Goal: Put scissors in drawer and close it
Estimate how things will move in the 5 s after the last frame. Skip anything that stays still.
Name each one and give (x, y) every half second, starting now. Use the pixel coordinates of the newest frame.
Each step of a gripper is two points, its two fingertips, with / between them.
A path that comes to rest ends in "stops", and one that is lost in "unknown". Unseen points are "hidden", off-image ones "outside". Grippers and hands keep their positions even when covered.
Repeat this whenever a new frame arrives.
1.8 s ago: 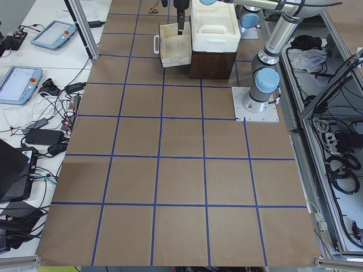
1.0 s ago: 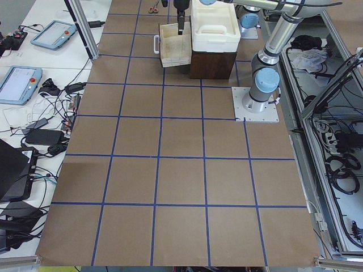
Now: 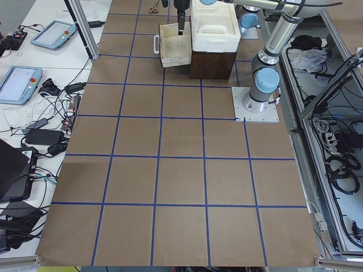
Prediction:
robot's right gripper: outside outside outside outside outside (159, 0)/outside (158, 2)/outside (158, 5)/(148, 3) (158, 7)/(150, 5) (157, 6)/(153, 5) outside

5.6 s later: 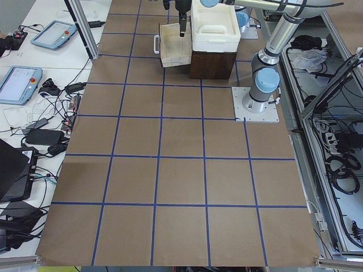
orange-handled scissors: hidden hidden (163, 18) (166, 23) (171, 34) (174, 43) (172, 47) stops
robot's left gripper: (182, 37)/(181, 26) (182, 37)/(181, 26) (182, 37)/(181, 26) (182, 37)/(181, 26) (182, 37)/(181, 26) (182, 38)/(181, 27) (182, 38)/(181, 27) (181, 38)/(180, 28) (175, 39)/(174, 28) (164, 40)/(164, 29) (153, 38)/(154, 28)
robot's right gripper: outside outside (162, 11)/(157, 11) (168, 23)/(163, 23) (174, 34)/(169, 35) (175, 40)/(170, 40) (175, 39)/(167, 40) (174, 31)/(160, 28) (165, 17)/(156, 8) (165, 1)/outside outside

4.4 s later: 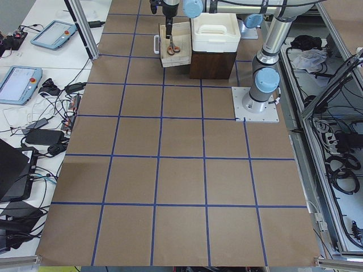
orange-handled scissors: (172, 47) (172, 47) (172, 47) (172, 47) (172, 47) (173, 47) (173, 47) (174, 47) (178, 46) (181, 45) (184, 45)
wooden drawer with white handle: (175, 44) (175, 44) (175, 44) (175, 44) (175, 44) (176, 44) (176, 44) (177, 44) (181, 43) (185, 43) (190, 43)
robot's left gripper: (167, 39)/(167, 28) (156, 39)/(157, 29) (149, 41)/(149, 31) (148, 48)/(148, 39) (149, 52)/(150, 43) (150, 55)/(151, 46) (153, 56)/(153, 48) (155, 54)/(155, 46) (159, 51)/(158, 42) (163, 50)/(163, 42) (169, 51)/(168, 43)
robot's right gripper: (163, 5)/outside outside outside outside outside stops

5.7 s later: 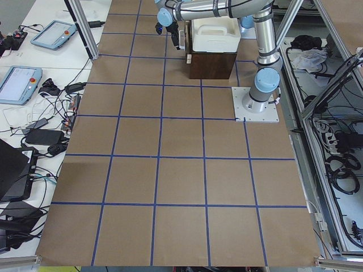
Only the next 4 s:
robot's left gripper: (179, 50)/(179, 42) (185, 49)/(185, 42) (184, 48)/(184, 41) (174, 42)/(174, 34) (173, 30)/(173, 21) (180, 22)/(179, 13) (182, 26)/(179, 16) (180, 34)/(180, 23) (173, 34)/(173, 23)

